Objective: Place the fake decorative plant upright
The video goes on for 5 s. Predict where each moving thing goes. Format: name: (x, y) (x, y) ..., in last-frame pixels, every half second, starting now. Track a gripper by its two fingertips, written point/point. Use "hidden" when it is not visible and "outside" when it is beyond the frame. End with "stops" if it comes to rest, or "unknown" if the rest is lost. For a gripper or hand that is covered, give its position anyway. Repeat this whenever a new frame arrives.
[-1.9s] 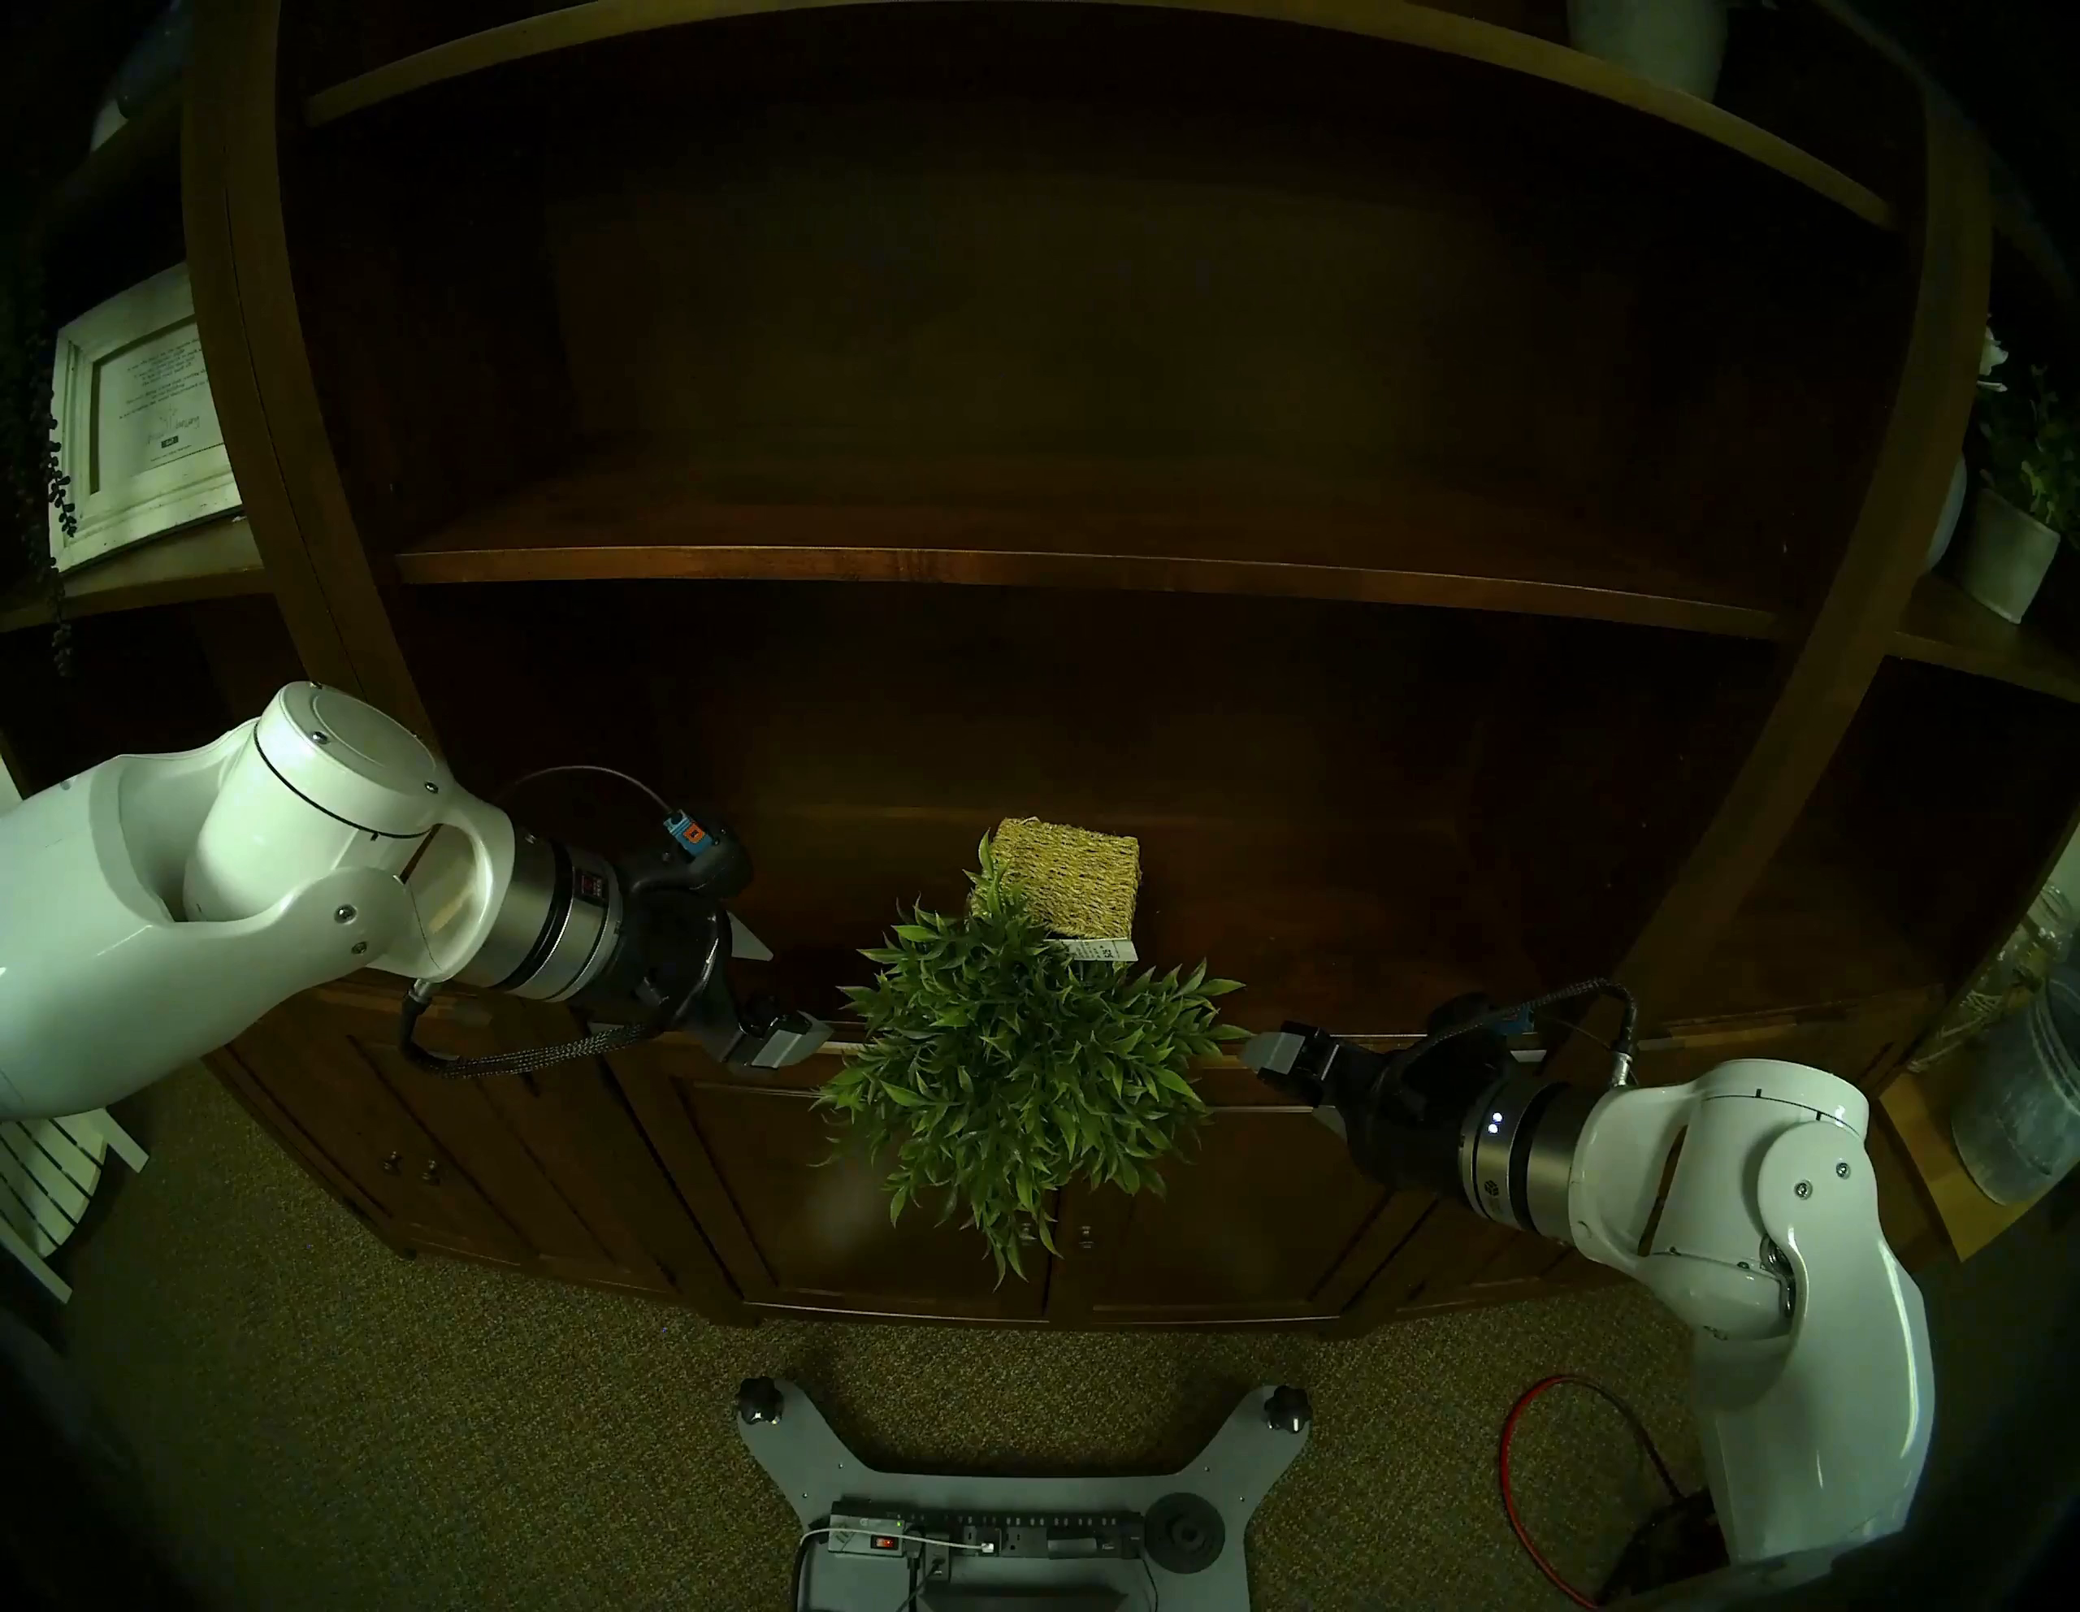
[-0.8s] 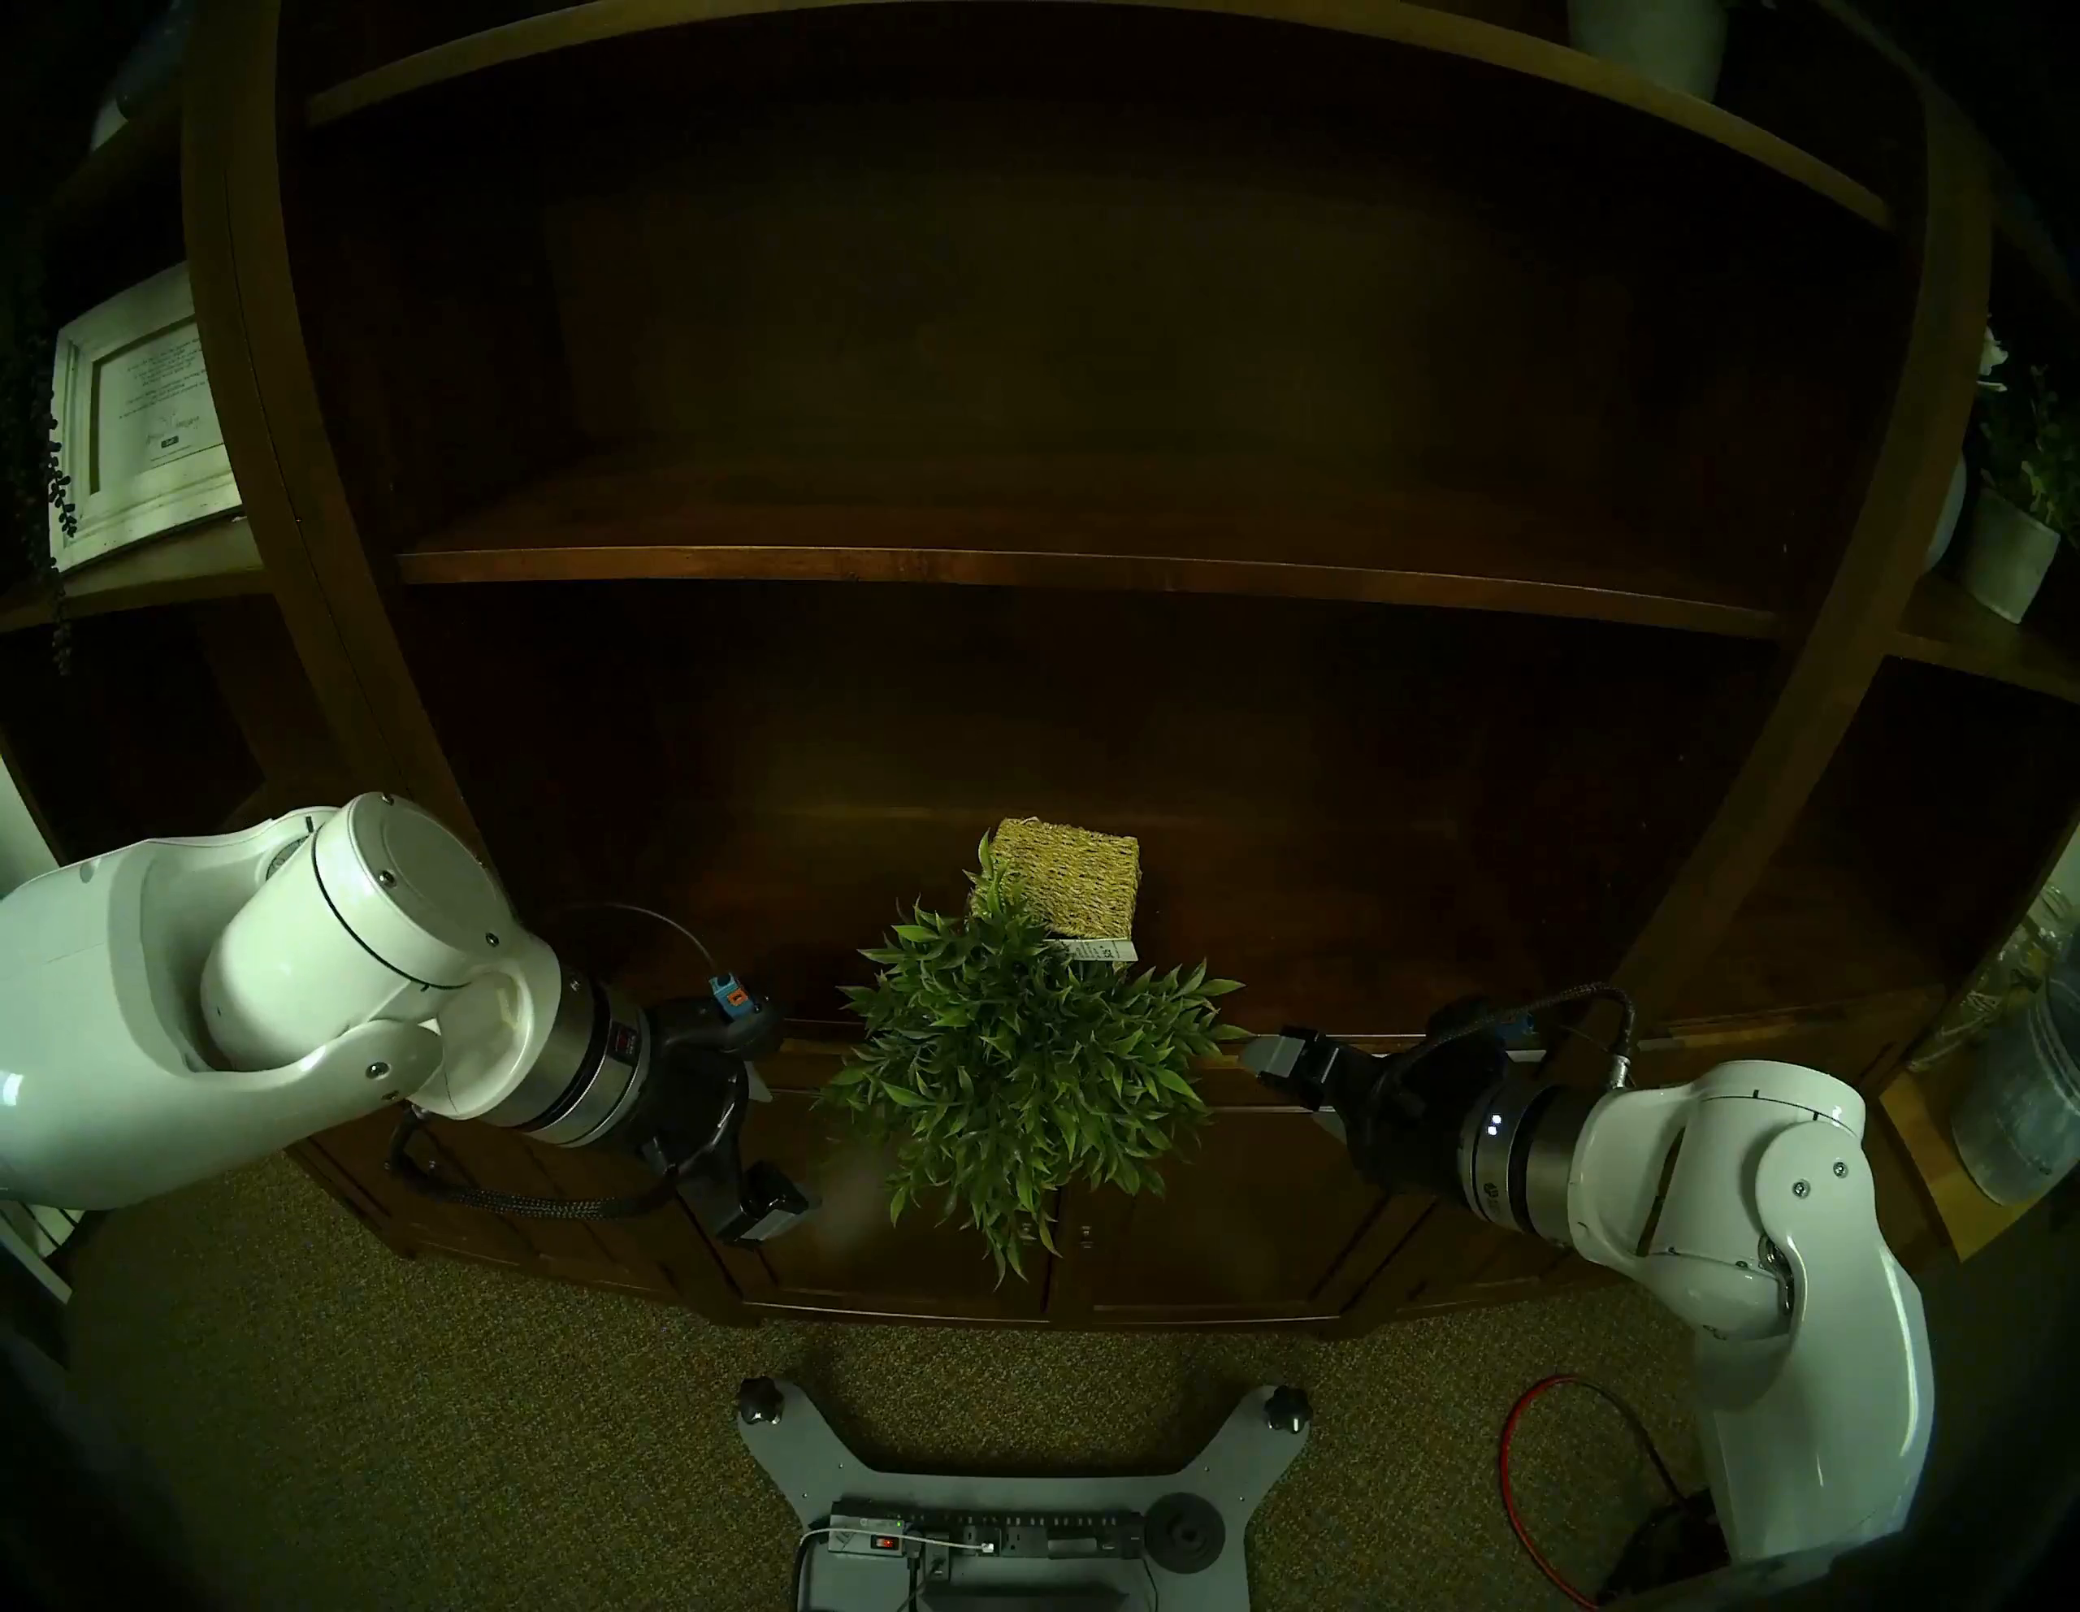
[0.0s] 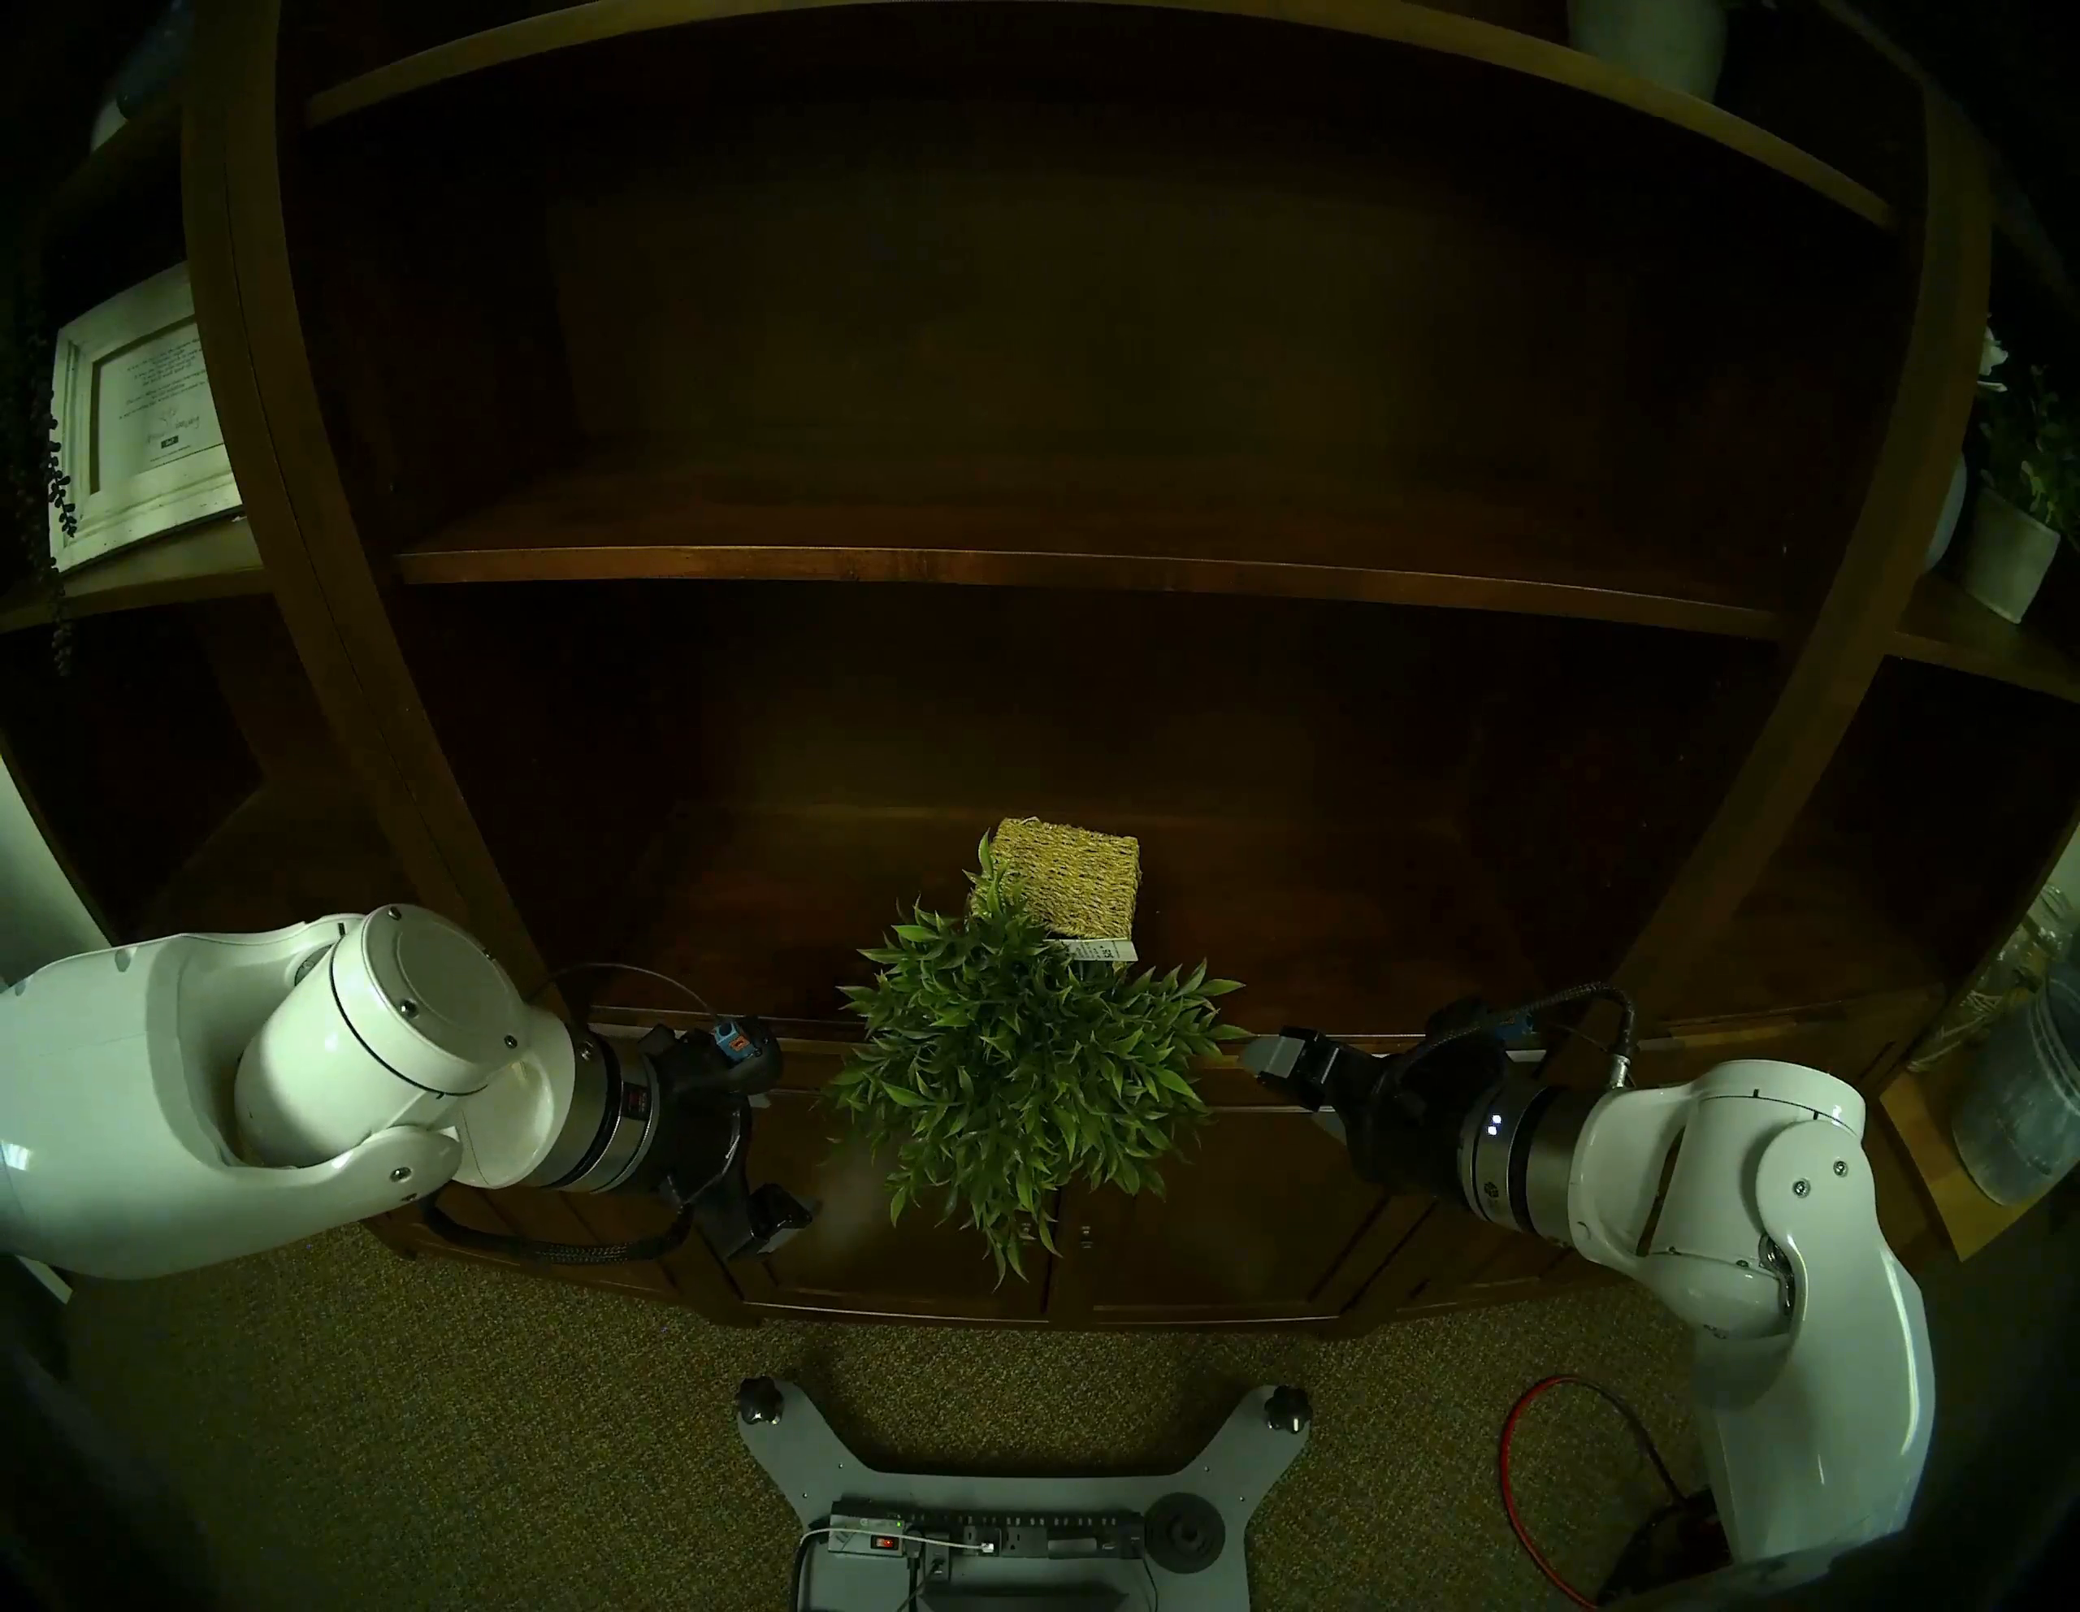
fake green plant in woven basket: (1030, 1033) (1030, 1033) (1031, 1033) (1038, 1026) (1059, 1002) (1070, 977) (1081, 952) (1090, 936) (1094, 951) (1088, 964) (1086, 968)
robot's left gripper: (741, 1088)/(790, 1189) (783, 1116)/(833, 1219) (821, 1100)/(873, 1198) (868, 1063)/(928, 1152) (884, 1023)/(952, 1103) (865, 956)/(939, 1032) (862, 916)/(938, 987) (875, 883)/(952, 952) (866, 955)/(939, 1031) (821, 1066)/(891, 1153) (786, 1054)/(853, 1138)

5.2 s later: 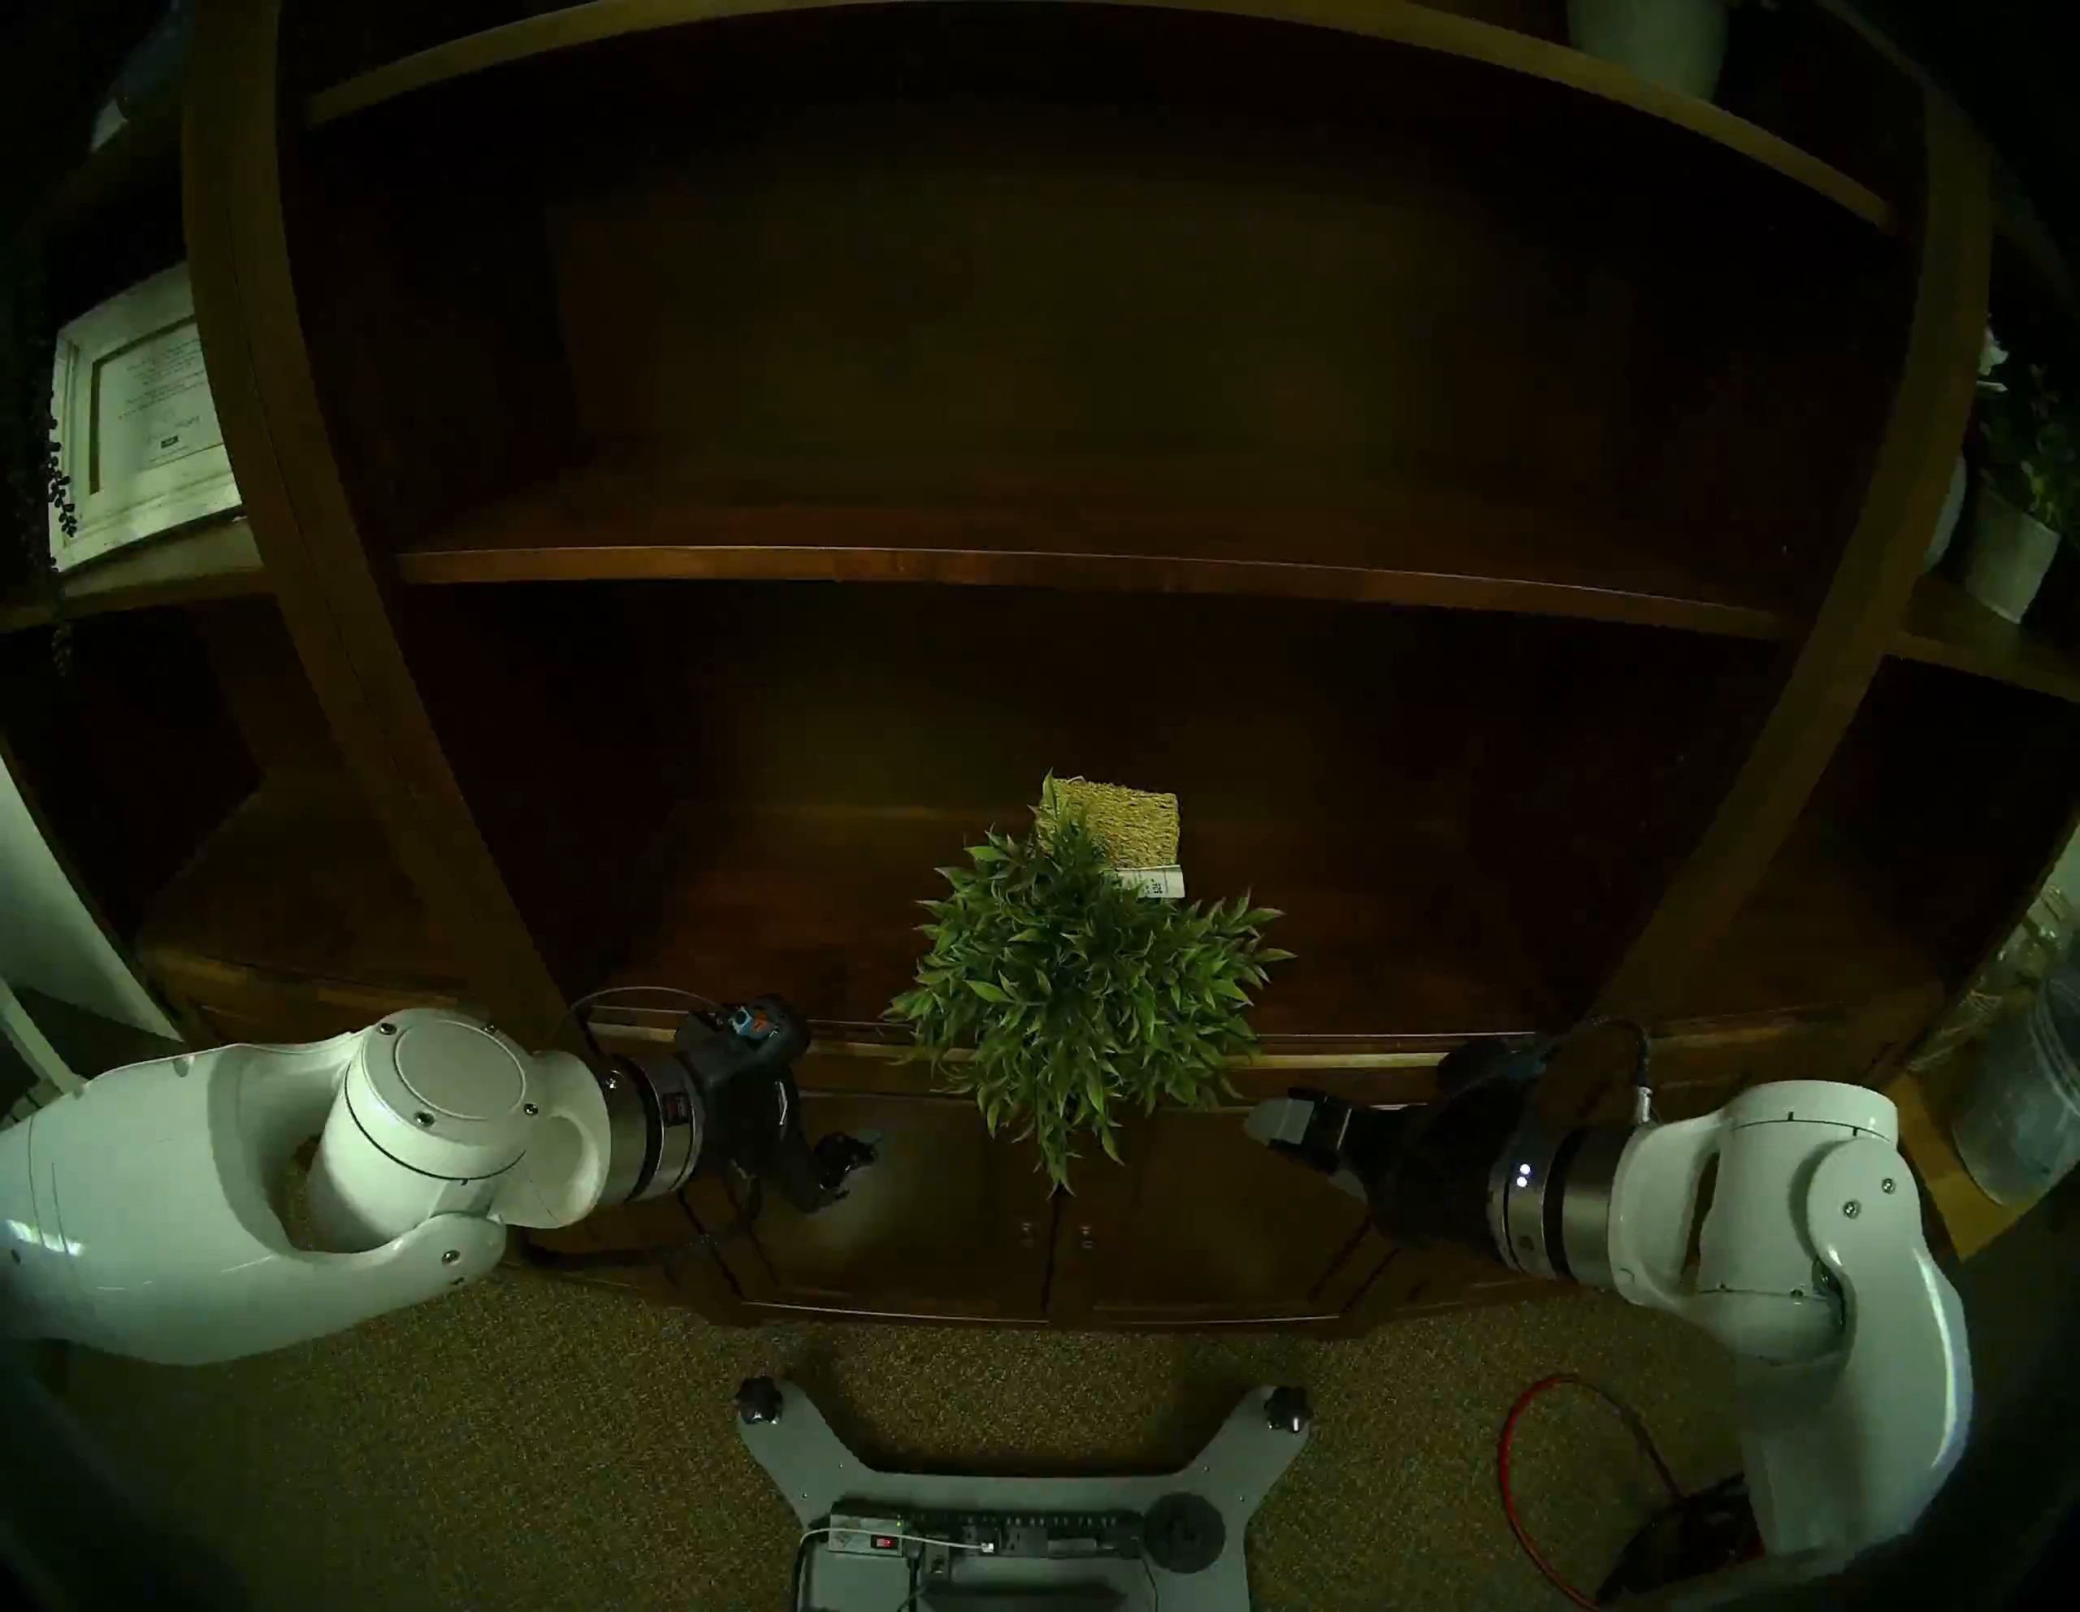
fake green plant in woven basket: (1086, 968) (1086, 968) (1086, 968) (1086, 968) (1086, 967) (1078, 962) (1066, 955) (1063, 946) (1060, 936) (1064, 905) (1086, 868)
robot's left gripper: (786, 1045)/(853, 1130) (792, 1053)/(857, 1137) (781, 1040)/(844, 1121) (812, 1038)/(876, 1116) (848, 1025)/(909, 1103) (862, 1014)/(924, 1089) (880, 1011)/(943, 1084) (904, 994)/(968, 1068) (901, 974)/(968, 1045) (915, 933)/(985, 999) (920, 861)/(993, 924)
robot's right gripper: (1362, 1189)/(1284, 1140) (1309, 1230)/(1220, 1199) (1311, 1166)/(1213, 1134) (1300, 1110)/(1199, 1079) (1303, 1095)/(1200, 1065) (1250, 1078)/(1151, 1046) (1201, 1075)/(1111, 1039) (1187, 1070)/(1100, 1033) (1175, 1040)/(1094, 998) (1162, 998)/(1088, 948) (1162, 985)/(1091, 932)

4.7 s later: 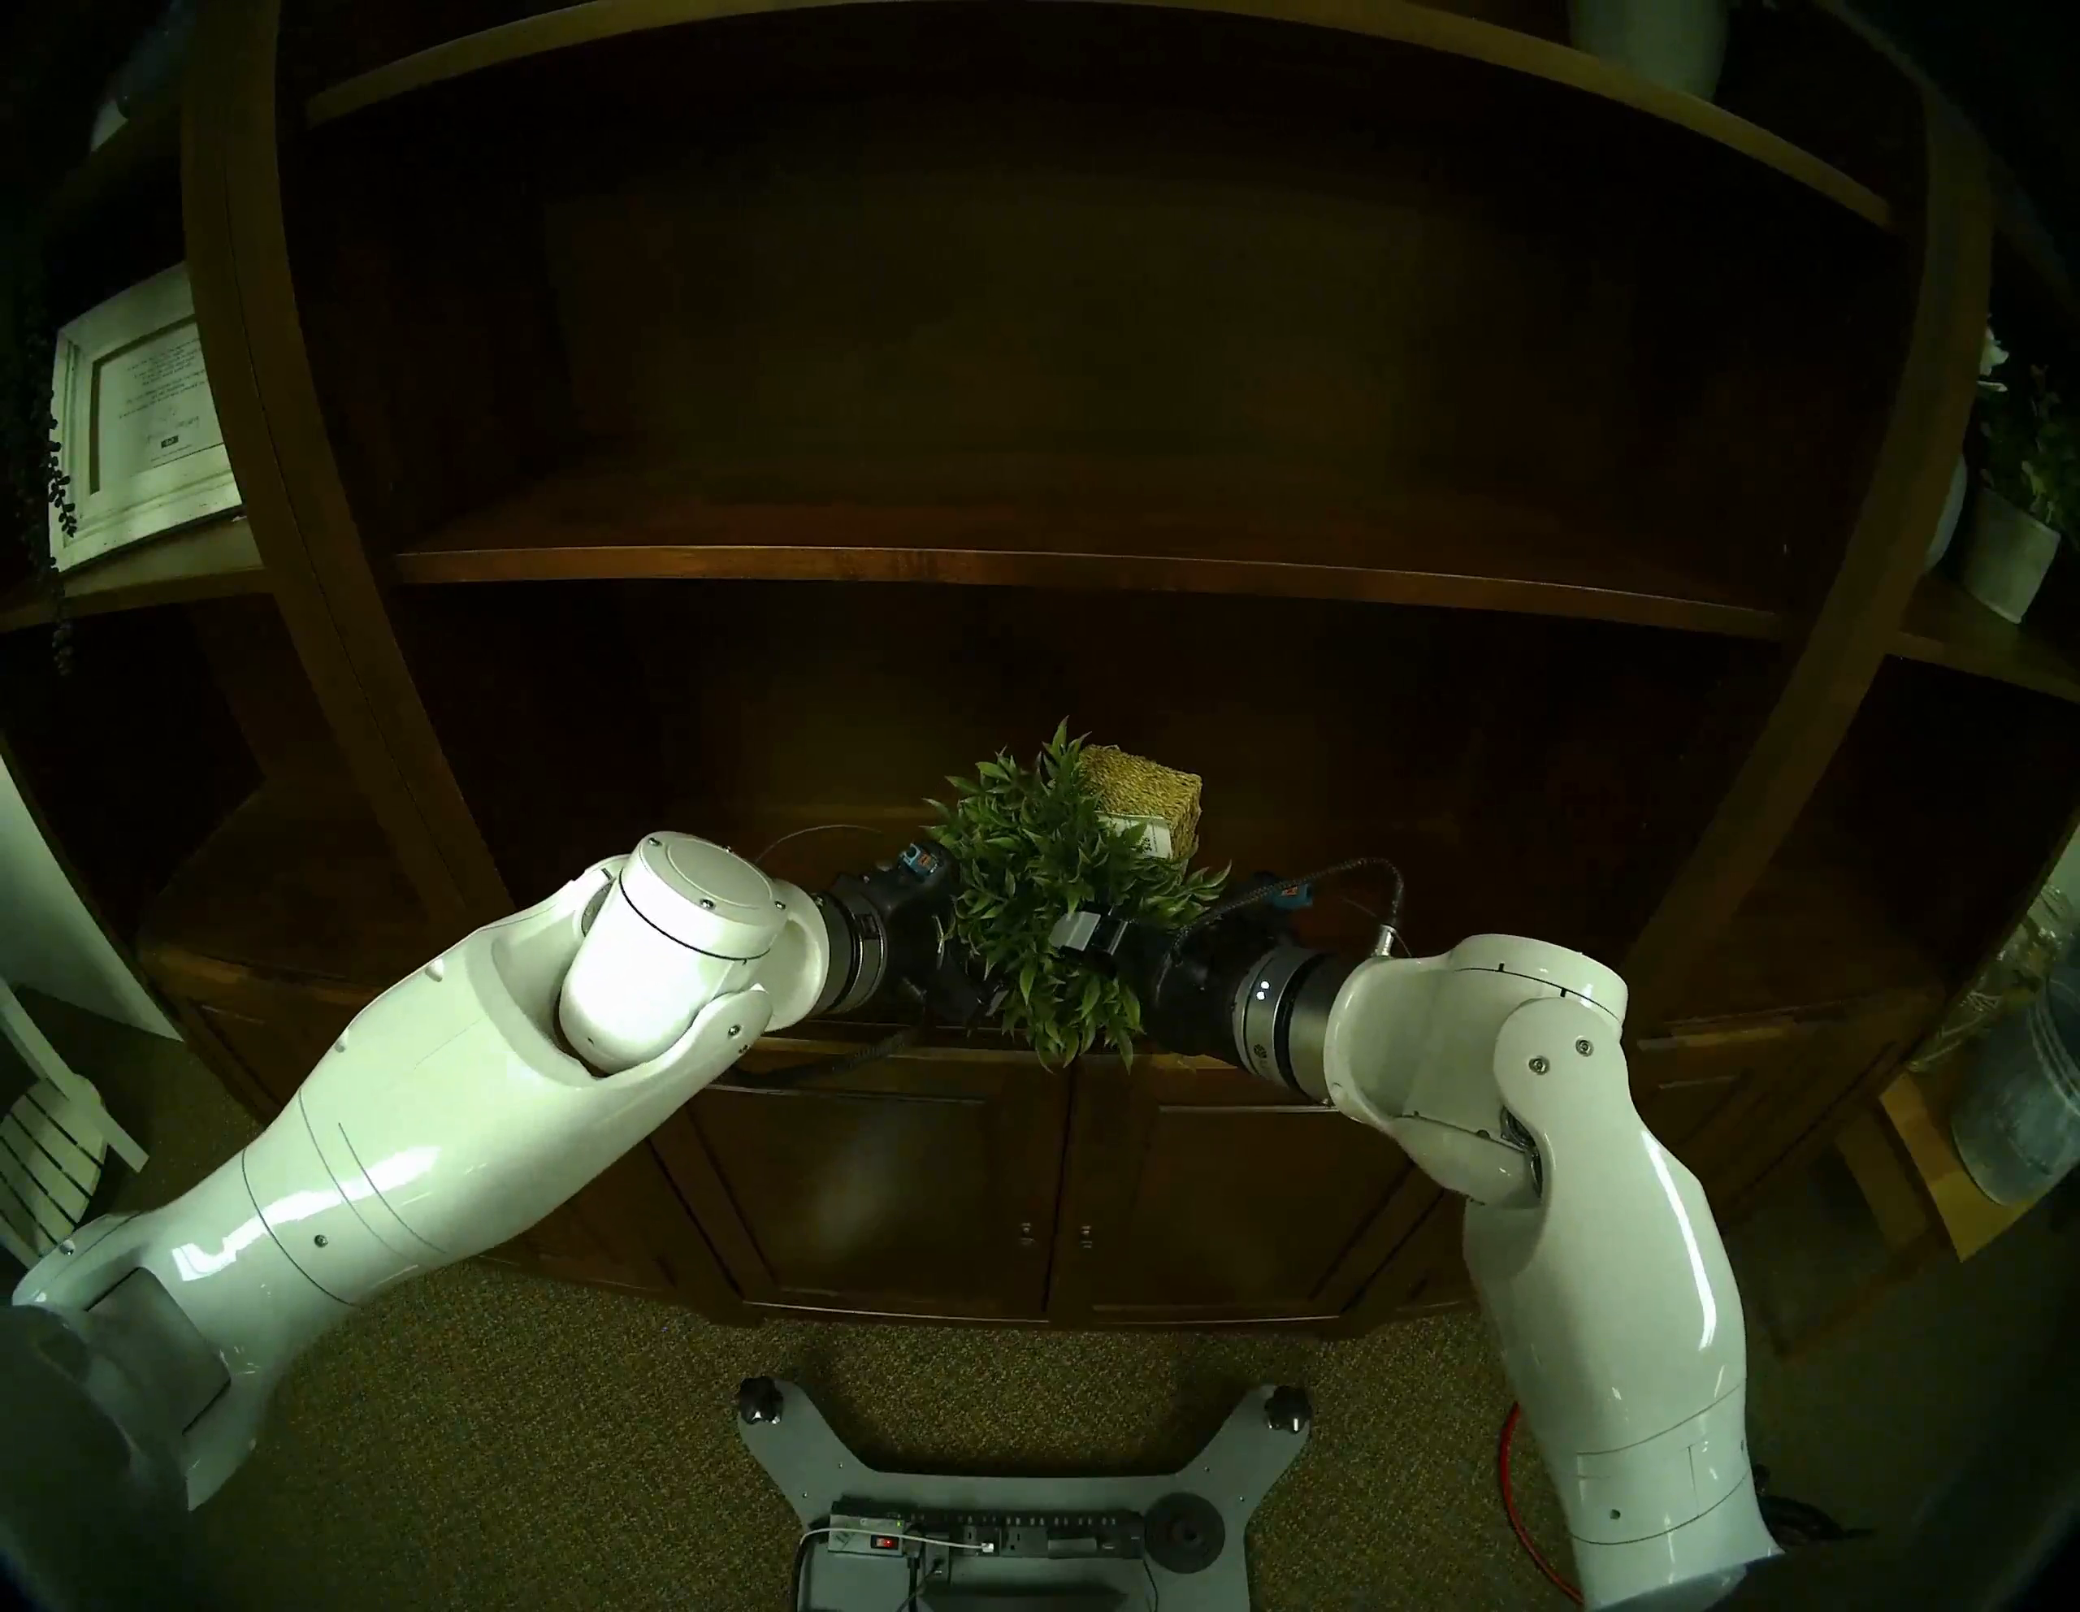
fake green plant in woven basket: (1072, 887) (1095, 855) (1102, 829) (1112, 806) (1120, 792) (1125, 784) (1129, 777) stops
robot's left gripper: (918, 899)/(988, 963) (925, 837)/(999, 898) (936, 777)/(1013, 836) (944, 694)/(1024, 749) (955, 656)/(1036, 710) (964, 649)/(1046, 700) (973, 644)/(1056, 692) (975, 644)/(1060, 690) (982, 646)/(1068, 689) stops
robot's right gripper: (1160, 993)/(1087, 942) (1165, 978)/(1095, 924) (1173, 917)/(1115, 852) (1180, 860)/(1129, 788) (1188, 835)/(1142, 762) (1203, 824)/(1157, 750) (1218, 805)/(1172, 732) (1233, 779)/(1183, 707) (1254, 751)/(1198, 682) (1231, 774)/(1166, 714) (1211, 822)/(1137, 771)

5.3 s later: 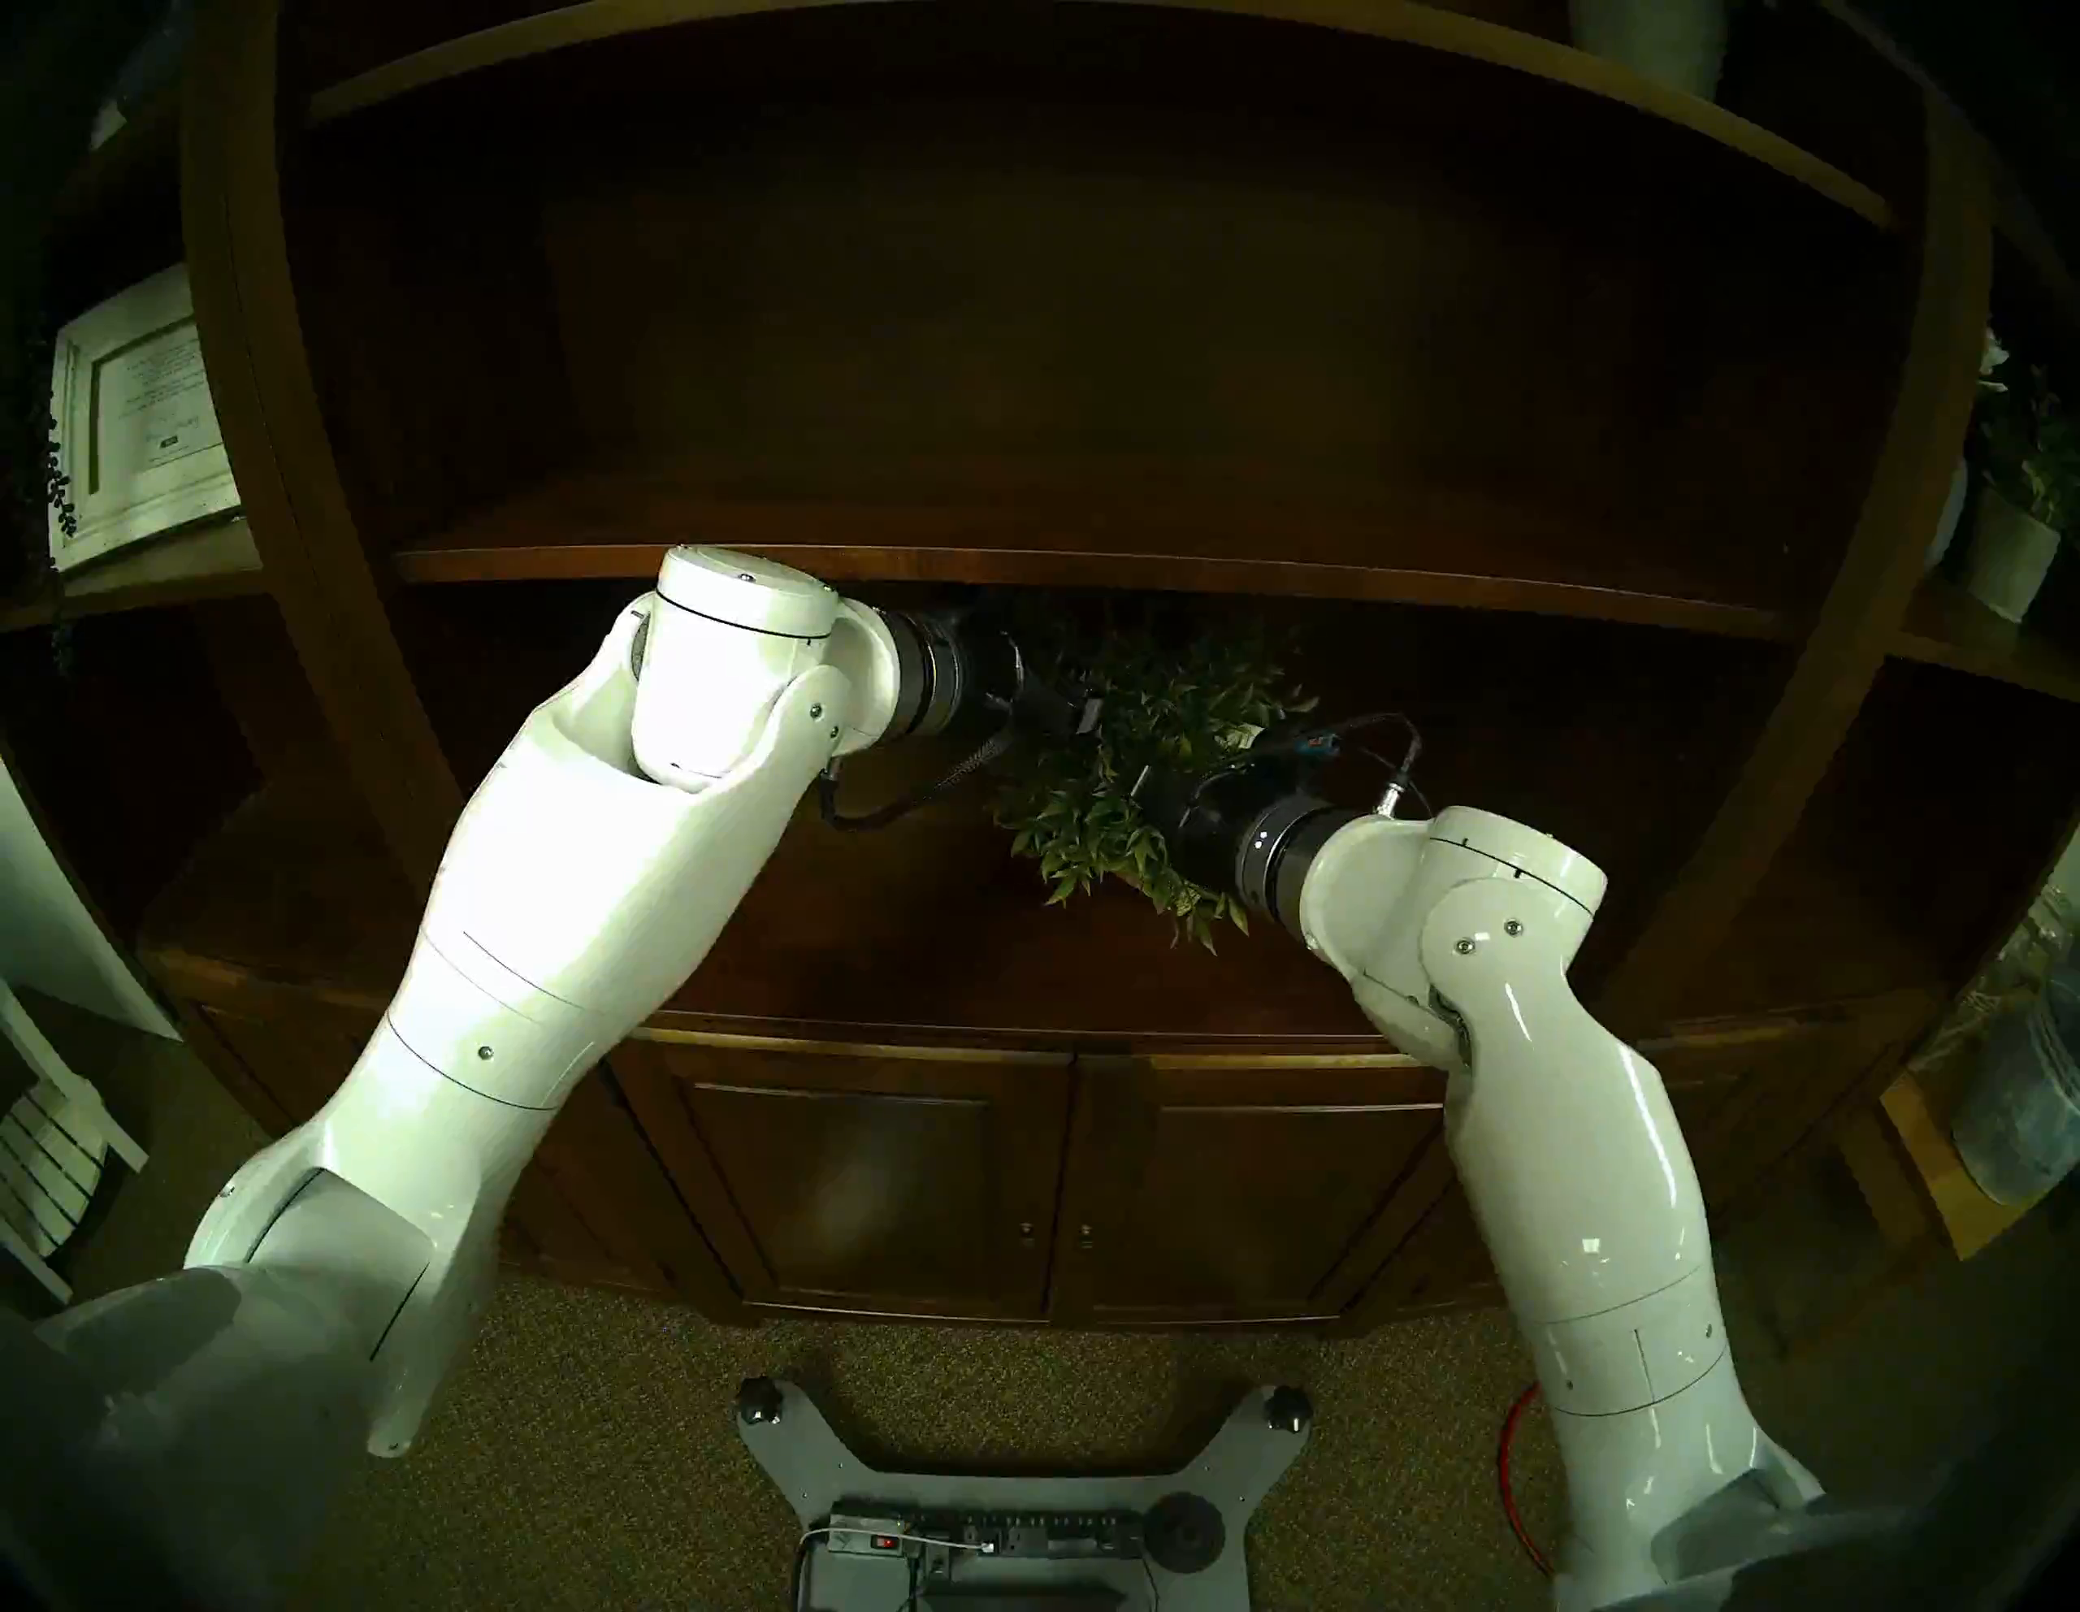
fake green plant in woven basket: (1147, 770) (1164, 764) (1176, 761) (1186, 759) (1196, 757) (1228, 777) (1261, 796) (1264, 799) (1280, 796) stops
robot's left gripper: (992, 647)/(1079, 688) (992, 656)/(1078, 702) (975, 687)/(1056, 749) (938, 774)/(1014, 853) (872, 910)/(940, 1002) (810, 947)/(881, 1038) (782, 936)/(861, 1020) (757, 932)/(842, 1013) (744, 956)/(828, 1040) stops
robot's right gripper: (1202, 824)/(1134, 783) (1169, 796)/(1167, 795) (1181, 790)/(1179, 788) (1195, 784)/(1193, 783) (1235, 767)/(1233, 766) (1285, 737)/(1282, 735) (1280, 756)/(1278, 754) (1264, 804)/(1262, 802) (1276, 825)/(1274, 824) (1323, 842)/(1228, 780) (1315, 884)/(1210, 824)

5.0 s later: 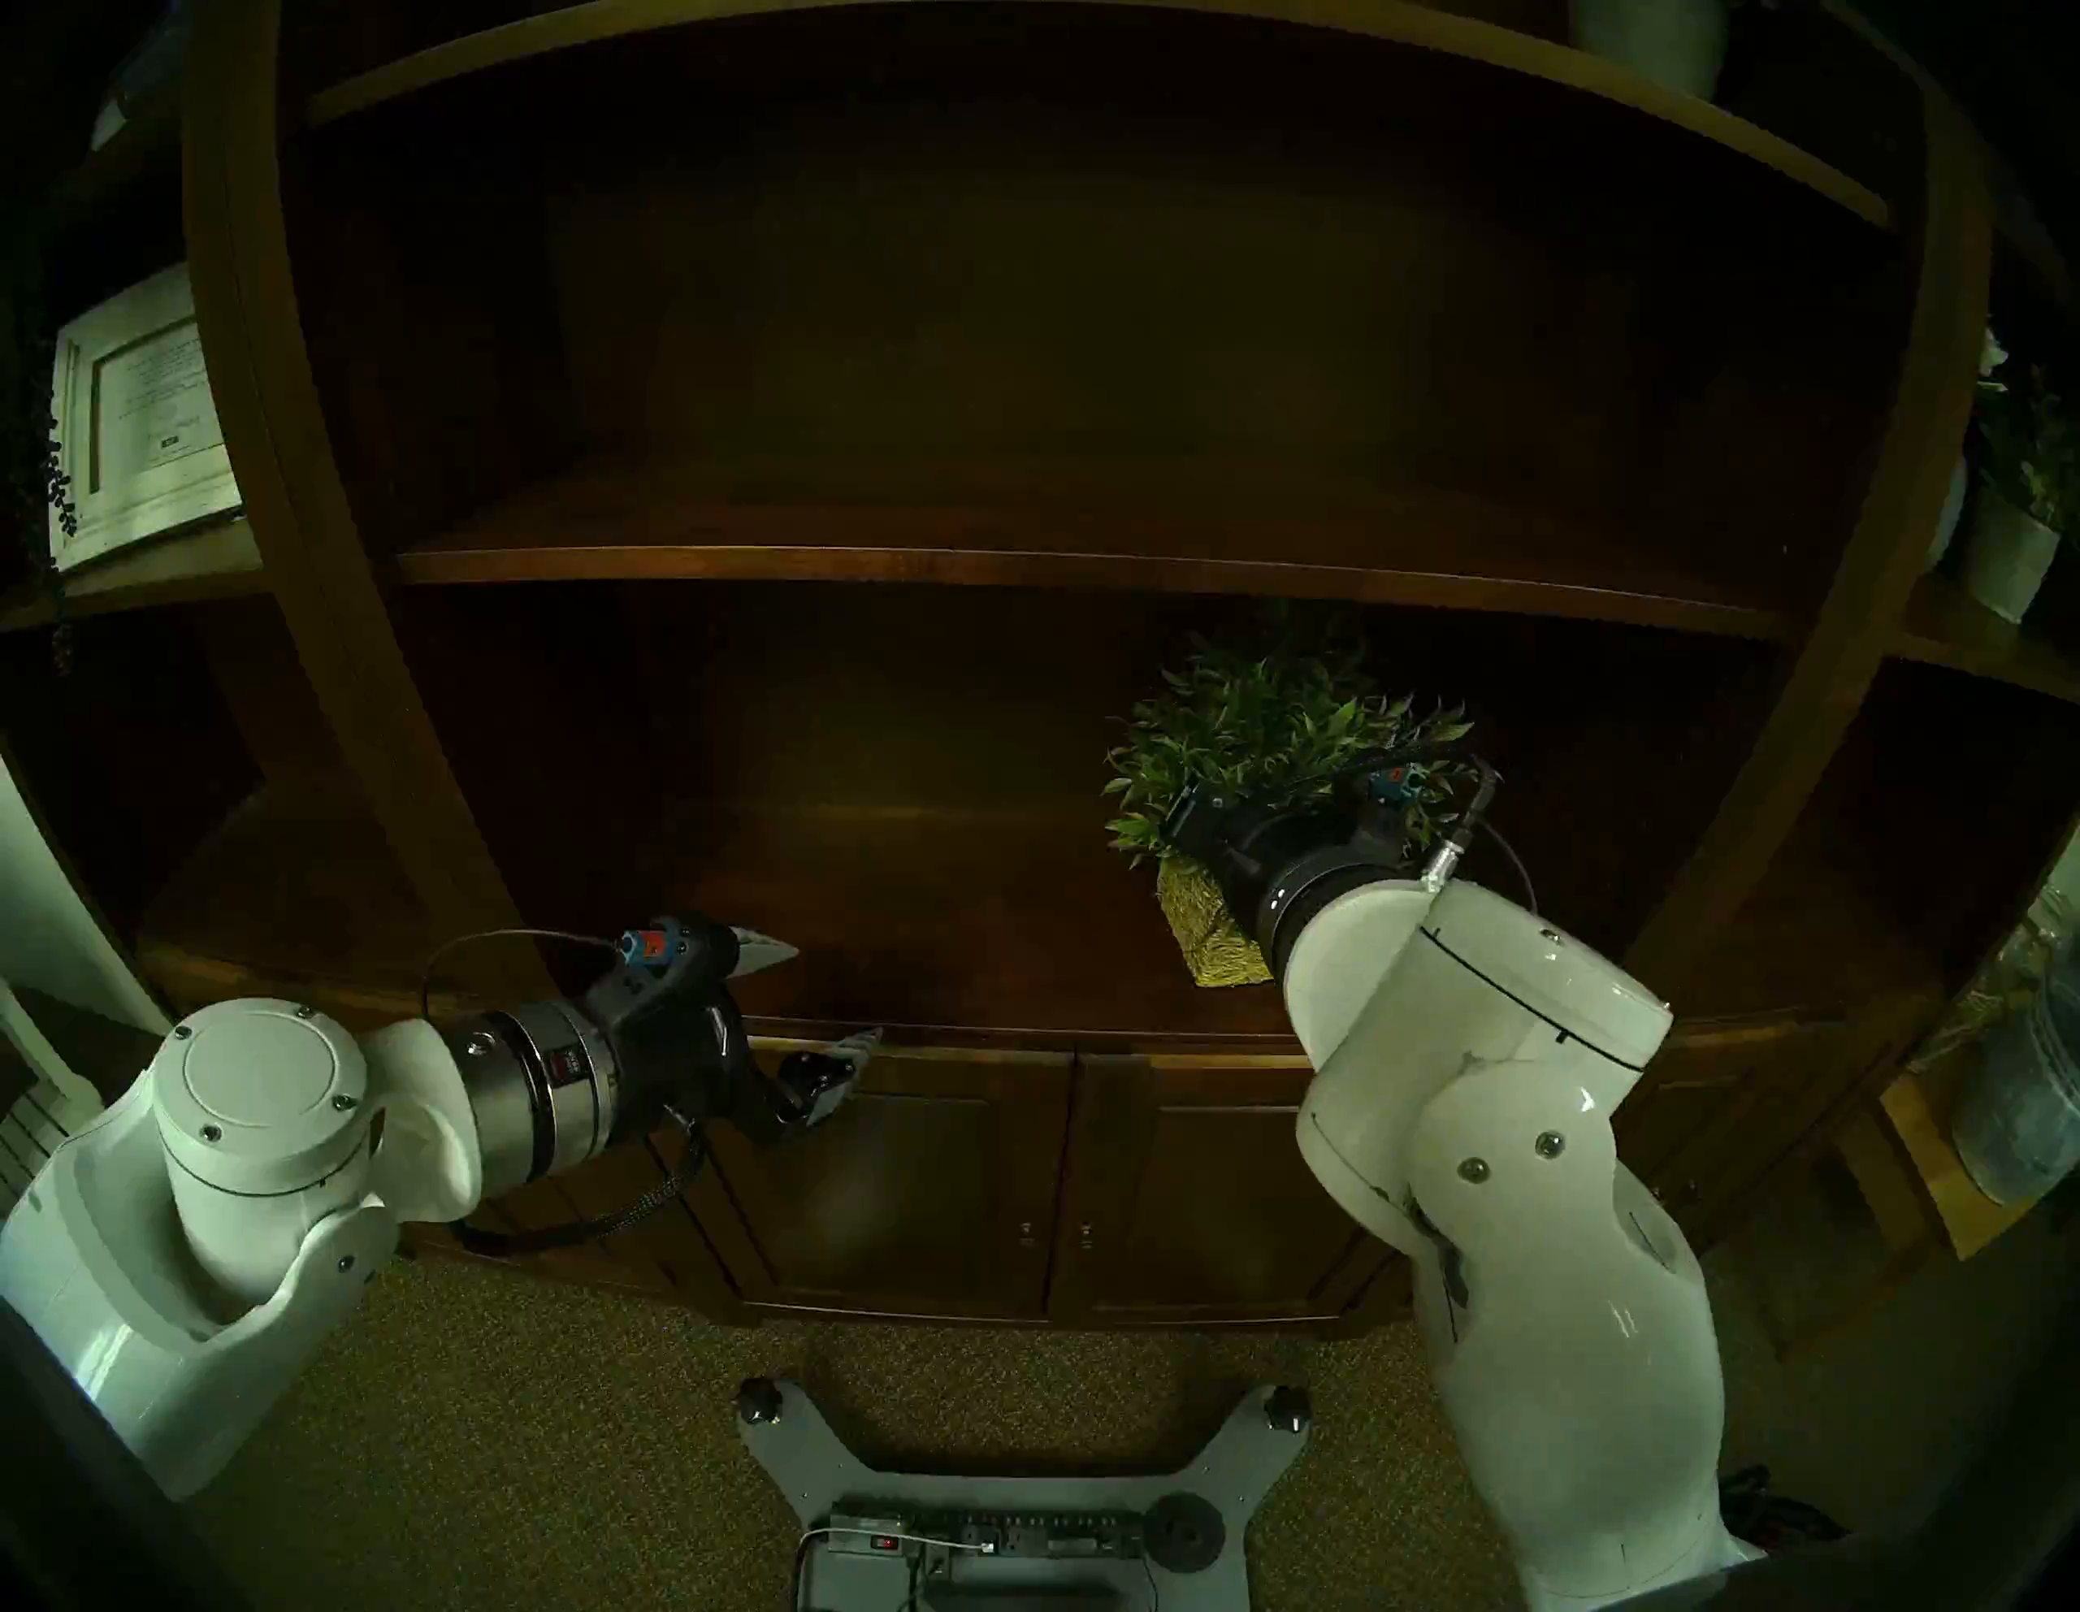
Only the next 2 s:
robot's right gripper: (1315, 884)/(1210, 824) (1325, 940)/(1215, 889) (1346, 1035)/(1231, 996) (1425, 1103)/(1307, 1064) (1463, 1142)/(1344, 1100)

